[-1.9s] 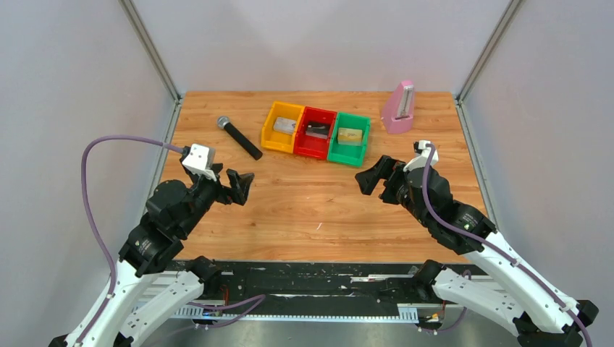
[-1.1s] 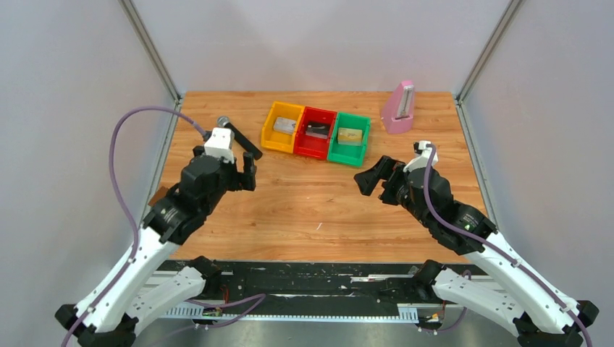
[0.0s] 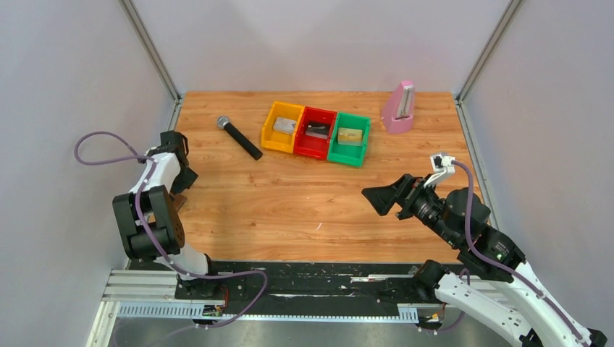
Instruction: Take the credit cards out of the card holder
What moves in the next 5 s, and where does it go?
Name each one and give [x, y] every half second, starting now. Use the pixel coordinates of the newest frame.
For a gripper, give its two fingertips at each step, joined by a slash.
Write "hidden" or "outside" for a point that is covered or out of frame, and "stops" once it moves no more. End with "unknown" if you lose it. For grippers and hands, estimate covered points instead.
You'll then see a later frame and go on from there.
brown leather card holder: [169, 200] [169, 200] [169, 200] [169, 200] [169, 200] [169, 200] [169, 200] [171, 199] [198, 189] [253, 200] [302, 221]
robot's left gripper: [171, 203]/[185, 188] [174, 201]/[186, 188] [179, 197]/[182, 194] [200, 195]/[200, 195] [171, 192]/[185, 177] [164, 201]/[181, 182] [170, 212]/[184, 193] [177, 207]/[187, 192] [204, 195]/[215, 183] [254, 204]/[269, 199] [302, 236]/[322, 237]
robot's right gripper: [363, 190]/[385, 189] [359, 190]/[381, 189] [359, 190]/[381, 188] [361, 188]/[382, 187] [361, 189]/[382, 187] [367, 189]/[388, 186] [372, 189]/[393, 185] [373, 187]/[395, 184] [376, 187]/[397, 184] [380, 190]/[400, 188] [378, 193]/[399, 192]

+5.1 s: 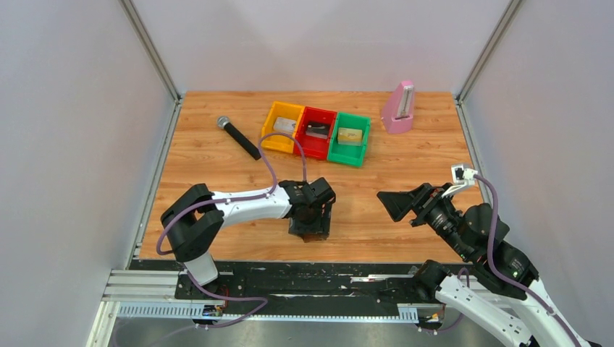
robot's left gripper: [304, 235]/[325, 236] [300, 218]/[322, 220] [285, 211]/[305, 211] [295, 223]/[310, 224] [298, 228]/[311, 228] [294, 225]/[308, 226] [295, 220]/[307, 222] [296, 219]/[304, 220] [304, 222]/[304, 222] [311, 223]/[311, 223] [310, 218]/[310, 218]
robot's right gripper: [378, 193]/[399, 192] [359, 206]/[373, 207] [330, 223]/[341, 225] [319, 224]/[330, 226] [315, 227]/[323, 229] [318, 227]/[319, 227] [318, 227]/[319, 228] [318, 227]/[319, 228] [323, 225]/[325, 225] [319, 220]/[331, 221] [311, 225]/[328, 227]

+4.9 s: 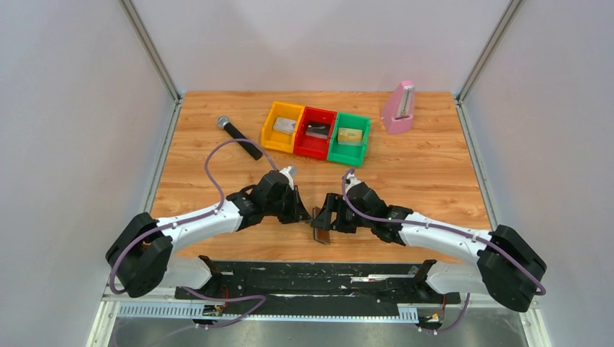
robot's left gripper: [311, 218]/[311, 218] [309, 218]/[309, 218] [304, 219]/[304, 219] [296, 219]/[296, 219] [298, 220]/[298, 220] [299, 220]/[299, 220] [299, 220]/[299, 220] [296, 220]/[296, 220] [292, 218]/[302, 217] [311, 211]/[315, 211] [311, 225]/[314, 225]
robot's right gripper: [312, 224]/[329, 226] [313, 225]/[327, 227] [321, 222]/[334, 224] [336, 222]/[348, 225] [330, 210]/[341, 212] [306, 219]/[316, 219] [311, 220]/[323, 221] [327, 219]/[335, 220] [331, 223]/[337, 223] [330, 222]/[335, 222] [334, 223]/[341, 224]

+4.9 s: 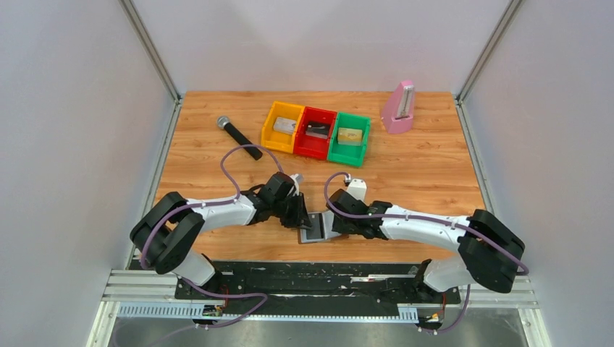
black credit card: [314, 226] [313, 227] [313, 227] [313, 227] [314, 226] [315, 226] [315, 226] [314, 225] [315, 225] [319, 225] [328, 223]
robot's right gripper: [334, 224]/[341, 225] [318, 211]/[323, 211] [314, 221]/[319, 221] [324, 225]/[329, 226] [323, 224]/[328, 225] [322, 226]/[326, 226] [321, 225]/[323, 225] [321, 224]/[322, 224] [320, 224]/[321, 224] [326, 222]/[327, 222] [334, 220]/[335, 220]

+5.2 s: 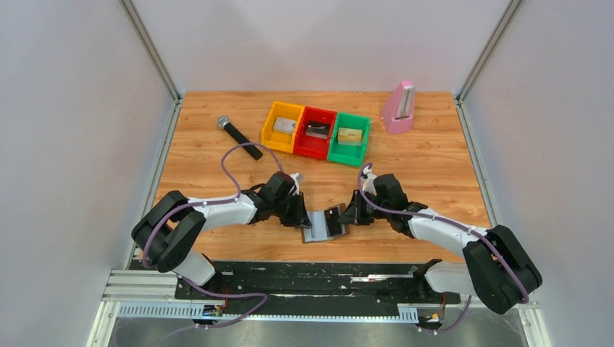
black credit card: [333, 221] [335, 219] [331, 216] [328, 220] [328, 219] [320, 178] [314, 134] [317, 126] [319, 118] [322, 123] [321, 125]
robot's left gripper: [309, 225]/[311, 225] [300, 221]/[309, 221] [305, 210]/[317, 214] [314, 211]/[322, 216] [321, 211]/[321, 211] [308, 169]/[308, 169] [306, 124]/[306, 124] [312, 112]/[312, 112] [314, 113]/[314, 113] [315, 119]/[315, 119] [315, 120]/[319, 118]
robot's right gripper: [338, 219]/[339, 219] [340, 215]/[340, 215] [337, 212]/[337, 212] [334, 216]/[334, 215] [334, 214]/[336, 213] [335, 200]/[348, 200] [333, 207]/[340, 208] [338, 201]/[346, 202] [339, 197]/[348, 198] [340, 194]/[349, 195] [339, 192]/[349, 193]

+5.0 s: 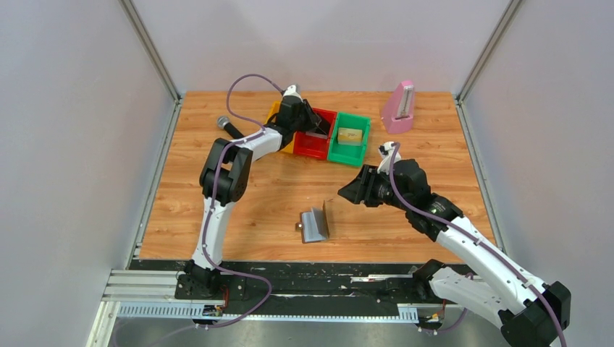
brown leather card holder: [315, 223] [313, 224] [313, 224] [313, 225] [313, 225] [318, 225] [323, 225] [324, 224] [324, 223] [330, 218] [329, 216]
robot's left gripper: [315, 120]/[319, 118] [312, 117]/[321, 114] [297, 119]/[311, 117] [266, 169]/[281, 168] [265, 208]/[280, 206] [274, 218]/[287, 215] [285, 222]/[298, 220] [300, 225]/[312, 223] [302, 223]/[302, 223] [305, 217]/[305, 217] [306, 215]/[306, 215]
robot's right gripper: [339, 192]/[349, 192] [339, 192]/[349, 193] [339, 192]/[350, 193] [314, 218]/[328, 217] [299, 223]/[327, 218] [315, 226]/[331, 223] [329, 225]/[334, 224] [329, 223]/[333, 223] [330, 221]/[340, 222] [321, 204]/[332, 205] [314, 213]/[326, 212]

